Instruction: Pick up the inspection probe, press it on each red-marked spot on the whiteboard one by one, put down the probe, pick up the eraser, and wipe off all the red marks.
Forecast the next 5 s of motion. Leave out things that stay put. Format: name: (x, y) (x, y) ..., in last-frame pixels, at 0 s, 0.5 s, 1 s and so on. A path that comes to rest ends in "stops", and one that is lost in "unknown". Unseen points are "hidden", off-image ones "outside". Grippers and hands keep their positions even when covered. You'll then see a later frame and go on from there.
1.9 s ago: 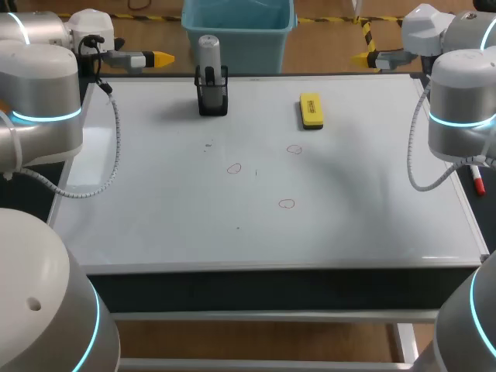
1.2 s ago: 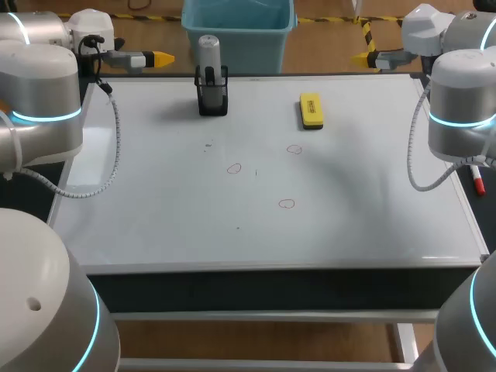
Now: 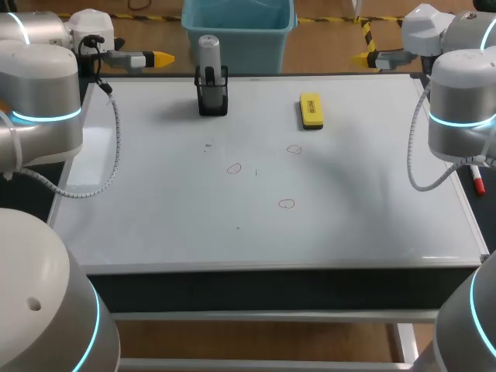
robot's left gripper: (146, 49) (146, 49) (146, 49) (146, 49) (154, 50) (170, 52) (186, 55) (202, 54) (215, 54) (223, 54) (225, 55)

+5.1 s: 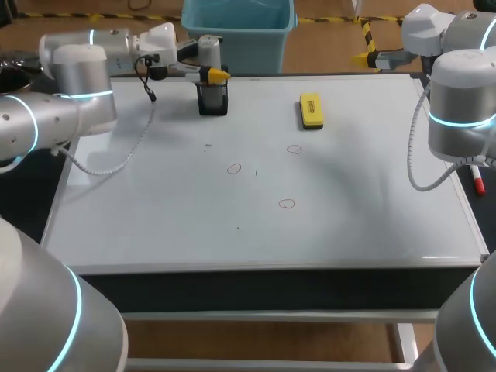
gray inspection probe: (211, 73) (211, 73) (212, 74) (211, 65) (206, 45) (193, 41) (171, 61) (158, 82) (153, 94) (152, 98) (151, 102)
robot's left gripper: (225, 55) (222, 55) (221, 55) (220, 44) (217, 18) (202, 9) (178, 34) (163, 60) (158, 76) stops

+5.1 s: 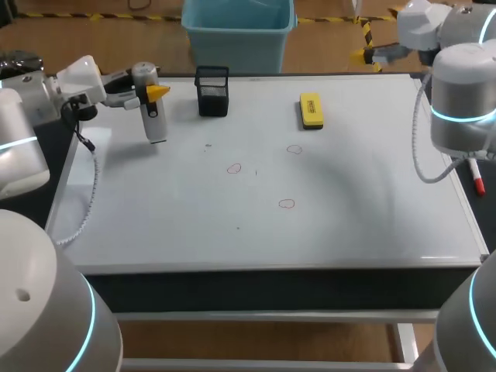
robot's right gripper: (370, 35) (333, 43) (323, 55) (322, 53) (315, 64) (317, 83) (319, 100) stops

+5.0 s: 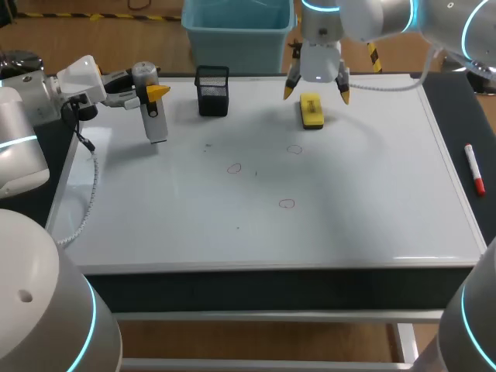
yellow whiteboard eraser: (312, 111) (312, 111) (313, 111) (315, 111) (320, 109) (348, 100) (379, 93) (397, 96) (405, 94) stops
robot's right gripper: (317, 101) (317, 106) (318, 110) (316, 109) (318, 109) (345, 95) (382, 92) (399, 95) (406, 93) stops

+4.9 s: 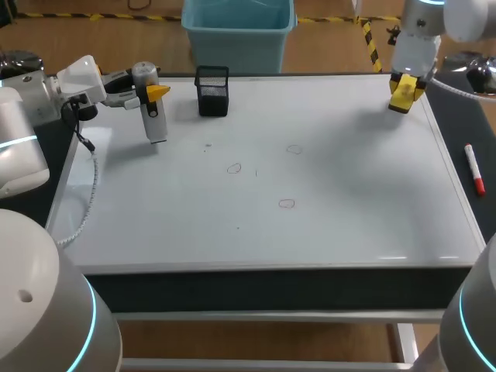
gray inspection probe: (150, 102) (167, 108) (189, 117) (213, 128) (219, 129) (225, 130) (230, 131) (224, 129) (195, 117) (165, 105) (143, 96)
robot's left gripper: (157, 78) (175, 84) (198, 93) (224, 105) (238, 109) (241, 110) (241, 110) (240, 109) (222, 94) (175, 78) (144, 70)

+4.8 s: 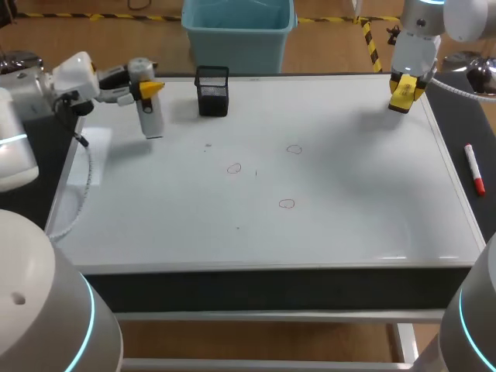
gray inspection probe: (147, 98) (137, 94) (126, 91) stops
yellow whiteboard eraser: (404, 94) (404, 94) (404, 94) (353, 100) (310, 119) (274, 134) (244, 145) (238, 150) (233, 160) (233, 164) (233, 169)
robot's left gripper: (152, 73) (136, 66) stops
robot's right gripper: (406, 93) (406, 93) (406, 93) (352, 99) (309, 119) (268, 132) (243, 146) (241, 145) (233, 160) (229, 165) (234, 168)

